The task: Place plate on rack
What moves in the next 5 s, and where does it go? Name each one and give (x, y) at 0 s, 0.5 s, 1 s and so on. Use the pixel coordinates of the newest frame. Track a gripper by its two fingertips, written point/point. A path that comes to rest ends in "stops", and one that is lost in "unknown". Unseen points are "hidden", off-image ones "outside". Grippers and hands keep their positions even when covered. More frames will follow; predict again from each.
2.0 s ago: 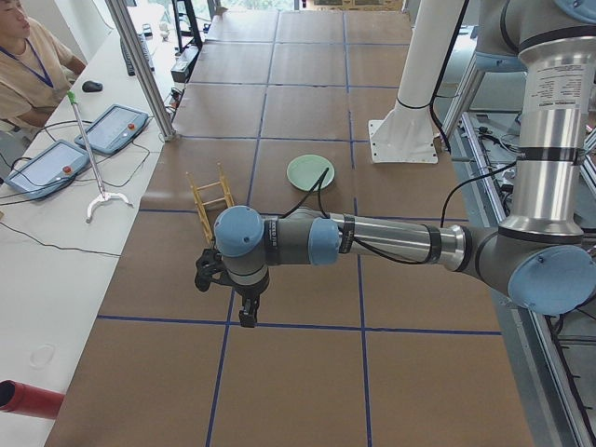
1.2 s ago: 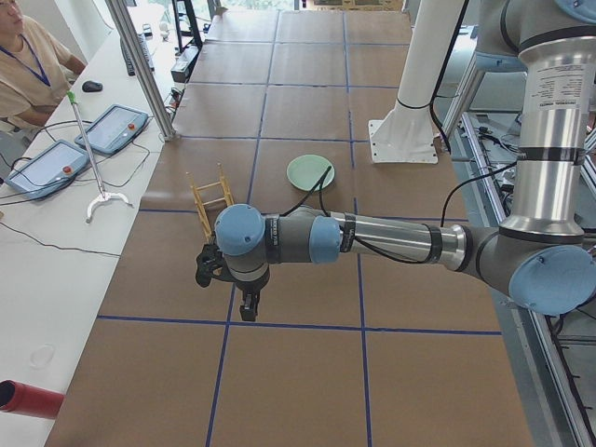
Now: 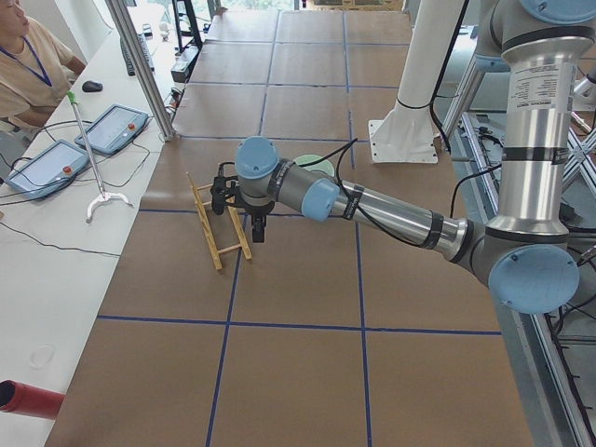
light green plate: (310, 172) (310, 172) (310, 172) (310, 172) (310, 172) (310, 173) (309, 174) (269, 152) (232, 134) (213, 142) (195, 149)
robot's left gripper: (258, 238)/(260, 207) (269, 194)/(264, 172) (286, 175)/(277, 160) (291, 169)/(283, 157) (302, 164)/(294, 153) (305, 164)/(301, 158) (302, 160)/(301, 159) (270, 131)/(269, 130) (228, 108)/(228, 107) (204, 115)/(204, 115) (198, 122)/(199, 121)

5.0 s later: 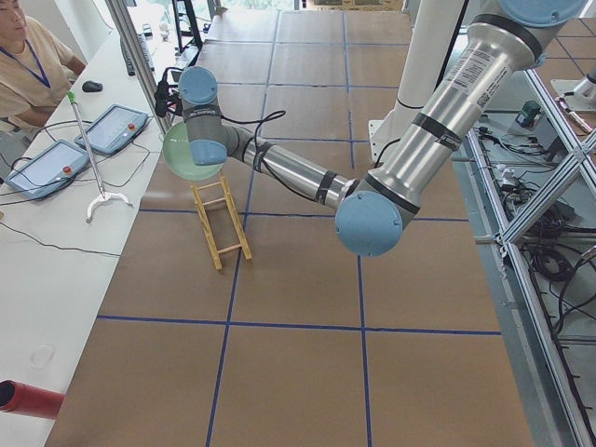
light green plate: (194, 150) (188, 151) (187, 152) (194, 156) (197, 159) (201, 163) (203, 167) (202, 170) (201, 173) stops
robot's left gripper: (198, 122)/(198, 121) (189, 117)/(189, 117) (196, 127)/(196, 127) (203, 130)/(203, 130) (207, 135)/(207, 135) (211, 140)/(212, 140) (211, 144)/(211, 143) (209, 147)/(209, 146) (209, 149)/(209, 148) (208, 154)/(210, 145) (205, 161)/(210, 137)

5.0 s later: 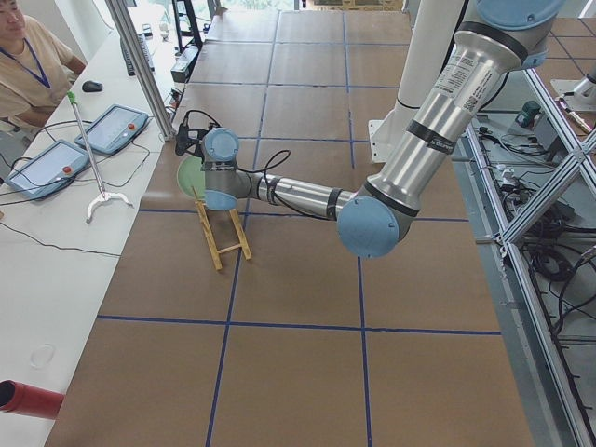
robot's left gripper: (205, 162)/(209, 137) (195, 185)/(201, 160) (185, 231)/(196, 204) (198, 290)/(212, 262) (220, 337)/(232, 301) (247, 339)/(254, 302) (250, 317)/(260, 284) (251, 319)/(260, 286) (248, 327)/(255, 291) stops

